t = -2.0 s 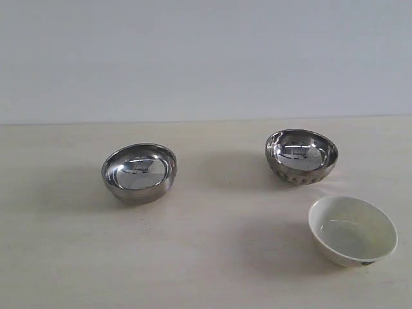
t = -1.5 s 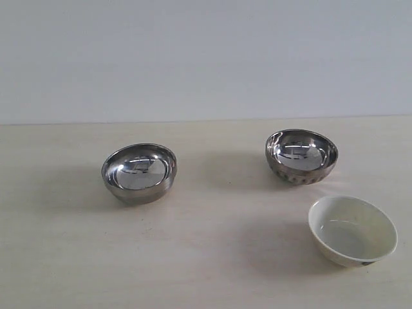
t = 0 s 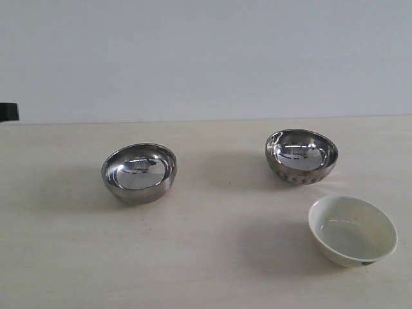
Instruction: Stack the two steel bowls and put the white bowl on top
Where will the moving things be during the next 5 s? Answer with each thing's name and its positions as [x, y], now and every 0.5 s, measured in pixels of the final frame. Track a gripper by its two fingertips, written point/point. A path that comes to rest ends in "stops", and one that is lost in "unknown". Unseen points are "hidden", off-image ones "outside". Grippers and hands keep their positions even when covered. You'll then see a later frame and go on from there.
plain steel bowl: [139, 174] [139, 174] [139, 174] [139, 174] [139, 175] [150, 184] [198, 209] [218, 241] [209, 230] [206, 237] [204, 241]
robot's left gripper: outside [42, 161]/[81, 157] [88, 161]/[127, 156] [104, 178]/[138, 170] [118, 179]/[128, 177] [119, 175]/[126, 173] [175, 191]/[183, 192] [195, 217]/[202, 219] [186, 212]/[194, 213] [184, 217]/[192, 218] [180, 222]/[187, 223]

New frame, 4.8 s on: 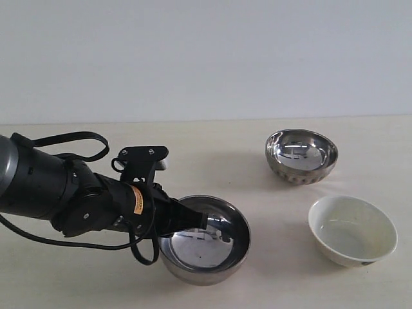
robot's left gripper: [181, 221]/[188, 222] [180, 222]/[187, 223] [169, 221]/[199, 225] [163, 199]/[196, 203] [154, 125]/[157, 125] [98, 120]/[101, 120] outside outside stops

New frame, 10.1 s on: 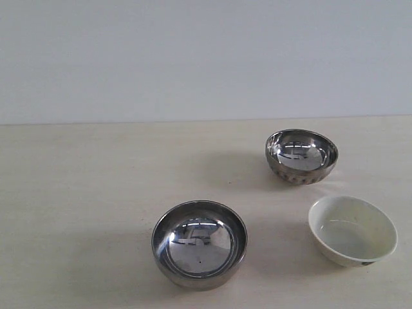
dimpled steel bowl: [301, 156] [301, 156] [301, 156] [300, 157] [301, 145] [273, 125] [240, 166] [206, 223] [202, 230] [200, 228] [200, 226]
robot's right gripper: outside [371, 76]/outside [316, 132]/[351, 137] [306, 165]/[336, 170] [320, 154]/[325, 155] [310, 113]/[316, 114] [233, 191]/[239, 191] [229, 211]/[235, 210] [225, 216]/[231, 216] [224, 215]/[230, 214] [223, 213]/[229, 213]

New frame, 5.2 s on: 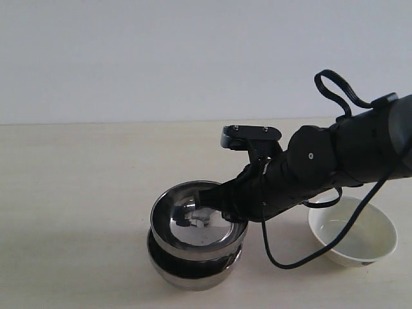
dimpled steel bowl: [200, 225] [196, 238] stops
white bowl: [352, 231] [352, 231] [352, 231] [352, 231] [352, 231] [352, 231] [352, 231] [352, 231] [352, 231] [351, 230] [343, 223]
robot's right gripper: [223, 213]/[229, 212] [209, 200]/[236, 199] [212, 190]/[213, 190] [184, 247]/[185, 247] [188, 259]/[188, 259] [174, 213]/[174, 213] [265, 169]/[265, 169] [348, 194]/[384, 192] [382, 227]/outside [365, 246]/[399, 247] [369, 236]/[372, 236]

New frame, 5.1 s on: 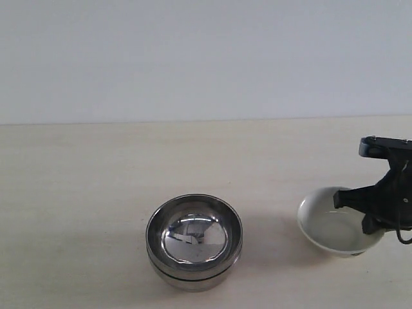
white bowl: [341, 222] [287, 220] [234, 217] [190, 217] [190, 230] [190, 235] stops
robot's right gripper: [366, 232]/[367, 232] [337, 185]/[337, 185] [239, 191]/[240, 191] [214, 215]/[214, 215] [214, 219]/[215, 219] [198, 209]/[220, 210] [193, 190]/[216, 191] [206, 201]/[229, 200] [166, 202]/[166, 202] [148, 224]/[148, 224] [136, 193]/[136, 193]

